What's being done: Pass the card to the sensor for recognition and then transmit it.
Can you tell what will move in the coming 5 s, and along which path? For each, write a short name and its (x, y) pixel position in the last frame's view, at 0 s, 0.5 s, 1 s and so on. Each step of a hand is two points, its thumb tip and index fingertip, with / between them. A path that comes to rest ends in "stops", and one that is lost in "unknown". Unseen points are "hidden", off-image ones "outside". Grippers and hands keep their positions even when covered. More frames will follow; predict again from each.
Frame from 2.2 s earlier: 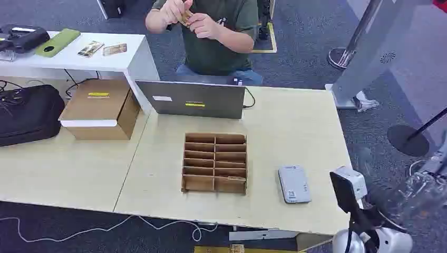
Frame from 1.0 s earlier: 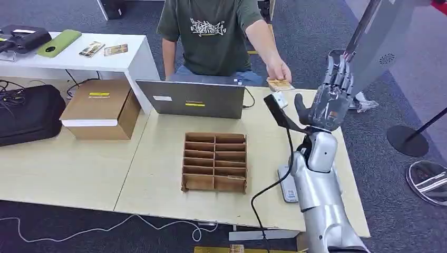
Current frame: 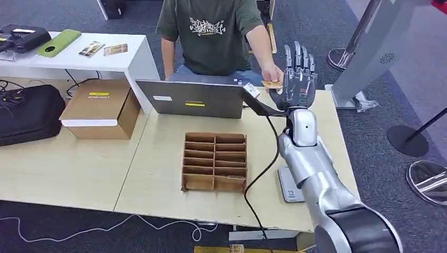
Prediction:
yellow printed card: (273, 84) (275, 95) (276, 99) (278, 96) (280, 92) (282, 89) (287, 108) (291, 126) (298, 144) (308, 162) (314, 176)
robot hand: (271, 89)/(287, 45) (279, 99)/(300, 57) (280, 101)/(300, 59) (281, 99)/(297, 68) (282, 96)/(293, 77) (283, 94)/(289, 85) (290, 111)/(295, 103) (297, 129)/(301, 121) (306, 147)/(308, 139) (314, 166)/(317, 157) (320, 180)/(323, 171)
human hand on the right: (275, 79)/(281, 83) (275, 92)/(281, 94) (277, 96)/(283, 97) (278, 94)/(281, 99) (278, 92)/(280, 100) (279, 91)/(278, 101) (267, 91)/(268, 100) (255, 92)/(258, 98) (250, 92)/(254, 97) stops

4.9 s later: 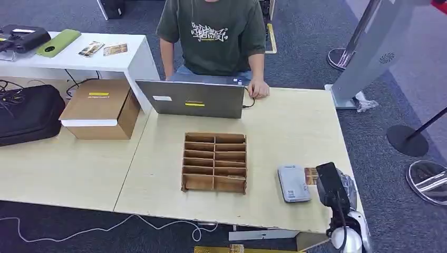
yellow printed card: (315, 176) (308, 174) (302, 171) (298, 168) (306, 162) (325, 140) (335, 116) (321, 92) (297, 66) (273, 41) (273, 41)
robot hand: (321, 180)/(324, 172) (315, 178)/(318, 170) (308, 175)/(311, 167) (304, 171)/(308, 164) (311, 165)/(316, 156) (327, 142)/(335, 136) (334, 117)/(344, 113) (320, 97)/(327, 91) (296, 76)/(299, 70) (272, 56)/(272, 48) (272, 57)/(271, 50)
human hand on the right: (249, 92)/(254, 97) (249, 92)/(254, 97) (249, 92)/(254, 98) (249, 92)/(254, 98) (249, 92)/(254, 98) (249, 92)/(254, 97) (250, 92)/(254, 97) (255, 83)/(258, 88) (263, 67)/(266, 74) (272, 52)/(274, 59) (271, 52)/(273, 59)

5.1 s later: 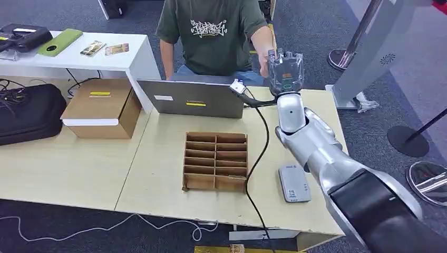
yellow printed card: (273, 41) (272, 40) (159, 33) (129, 48) stops
robot hand: (272, 57)/(271, 50) (270, 60)/(270, 43) (278, 86)/(289, 44) (300, 122)/(332, 87) (312, 145)/(344, 109) (316, 168)/(346, 130) (284, 189)/(303, 149) (251, 211)/(260, 168) (238, 206)/(242, 164) (225, 198)/(227, 158) (225, 194)/(228, 155)
human hand on the right: (270, 52)/(273, 59) (266, 51)/(268, 57) (171, 34)/(169, 40) (148, 36)/(150, 43) outside outside outside outside outside outside outside

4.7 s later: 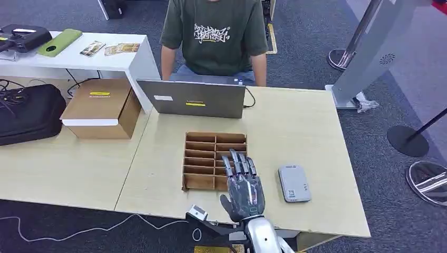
robot hand: (222, 196)/(224, 156) (226, 194)/(231, 154) (226, 198)/(227, 159) (226, 202)/(225, 164) (228, 204)/(226, 167) (233, 201)/(232, 166) (238, 196)/(237, 161) (241, 192)/(240, 155) (244, 187)/(242, 150) (250, 186)/(250, 148) (248, 190)/(247, 152)

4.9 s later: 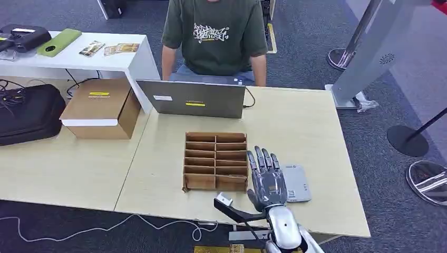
robot hand: (249, 190)/(249, 151) (245, 191)/(242, 154) (247, 189)/(244, 153) (249, 186)/(246, 150) (249, 189)/(248, 152) (246, 190)/(244, 152) (242, 190)/(240, 153) (238, 191)/(237, 154) (241, 190)/(238, 153) (244, 191)/(243, 154) (244, 192)/(242, 156)

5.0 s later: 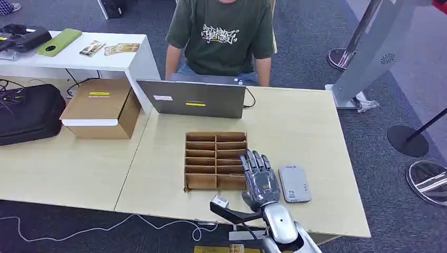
tan card with white edge: (237, 178) (237, 178) (237, 178) (237, 178) (237, 178) (237, 178) (240, 174) (242, 175) (247, 173) (254, 168) (275, 161)
robot hand: (244, 192)/(242, 156) (243, 192)/(240, 156) (245, 190)/(244, 153) (243, 190)/(242, 153) (242, 191)/(239, 155) (245, 189)/(242, 153) (245, 179)/(243, 162) (246, 176)/(244, 164) (250, 173)/(248, 161) (256, 169)/(253, 157) (275, 164)/(270, 151)

